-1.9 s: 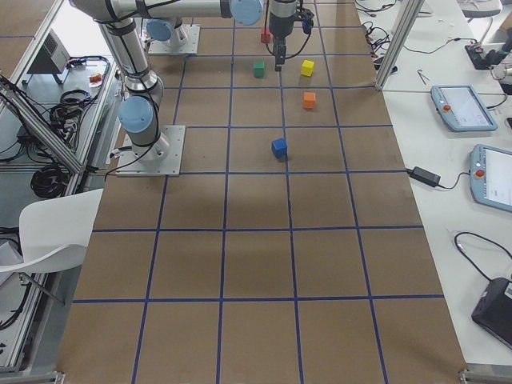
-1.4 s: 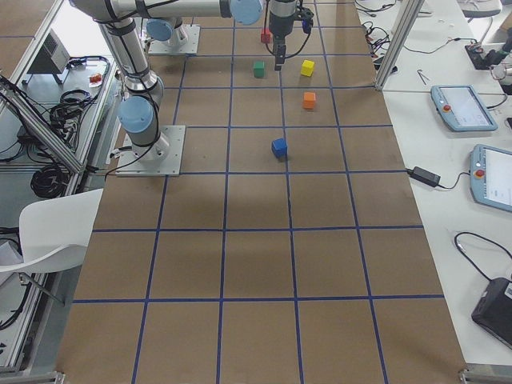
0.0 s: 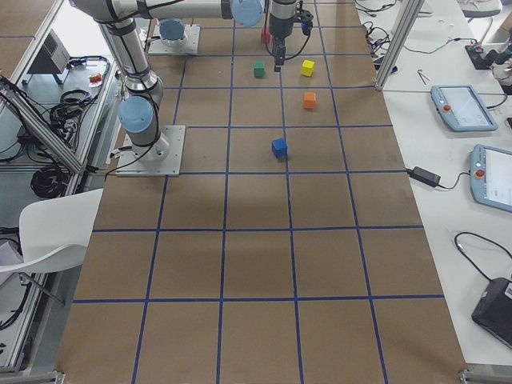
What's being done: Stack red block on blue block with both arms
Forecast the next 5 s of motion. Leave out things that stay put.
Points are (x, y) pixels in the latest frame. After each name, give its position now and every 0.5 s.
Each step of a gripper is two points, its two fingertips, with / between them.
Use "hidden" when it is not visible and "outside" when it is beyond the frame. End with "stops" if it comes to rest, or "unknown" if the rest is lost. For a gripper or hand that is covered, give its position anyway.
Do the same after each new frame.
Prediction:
red block: (266, 36) (266, 36) (266, 36) hidden hidden hidden (288, 60) (283, 79) (279, 88) (277, 92) (277, 92)
robot's left gripper: (264, 5)/(262, 14) (262, 21)/(258, 31) (263, 26)/(260, 35) (263, 30)/(262, 36) (271, 21)/(270, 27) (283, 30)/(283, 36) (283, 57)/(284, 64) (278, 78)/(278, 85) (274, 82)/(273, 90) (277, 65)/(277, 78) (284, 22)/(285, 34)

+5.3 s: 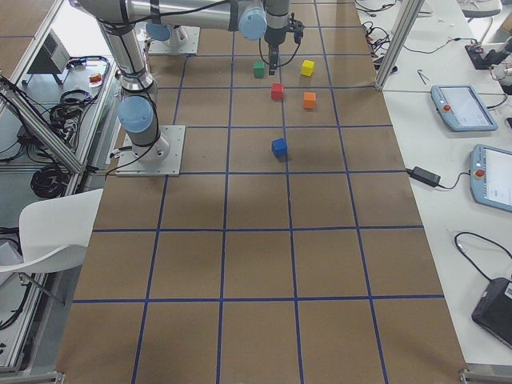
red block: (277, 92) (277, 92) (277, 92) (277, 92) (277, 92) (277, 92) (277, 92) (277, 92) (277, 91) (277, 98) (276, 115)
robot's left gripper: (281, 2)/(282, 14) outside/(277, 1) outside outside/(272, 0) outside outside/(269, 1) outside/(271, 1) stops
robot's right gripper: (271, 60)/(271, 75) (276, 75)/(276, 89) (276, 81)/(273, 94) (276, 82)/(273, 95) (277, 82)/(274, 95) (277, 82)/(274, 95) (277, 82)/(275, 96) (277, 87)/(275, 96) (276, 84)/(276, 92) (278, 93)/(279, 101) (275, 115)/(280, 124)

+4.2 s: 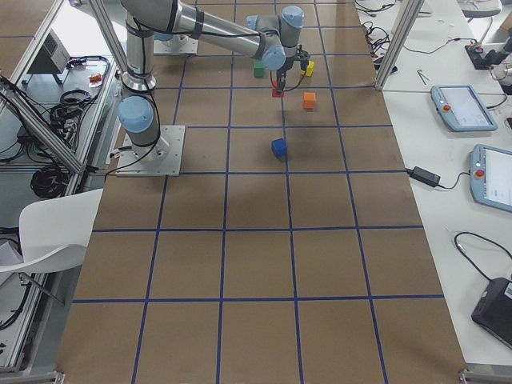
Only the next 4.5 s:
red block: (278, 90) (277, 106) (276, 122) (278, 133) (280, 137) stops
robot's right gripper: (277, 86)/(278, 95) (277, 102)/(280, 110) (273, 123)/(278, 132) (276, 130)/(281, 139) (279, 133)/(284, 142) (278, 134)/(283, 143) (278, 134)/(283, 144) (281, 128)/(290, 143) (288, 95)/(294, 111) (279, 52)/(284, 68)

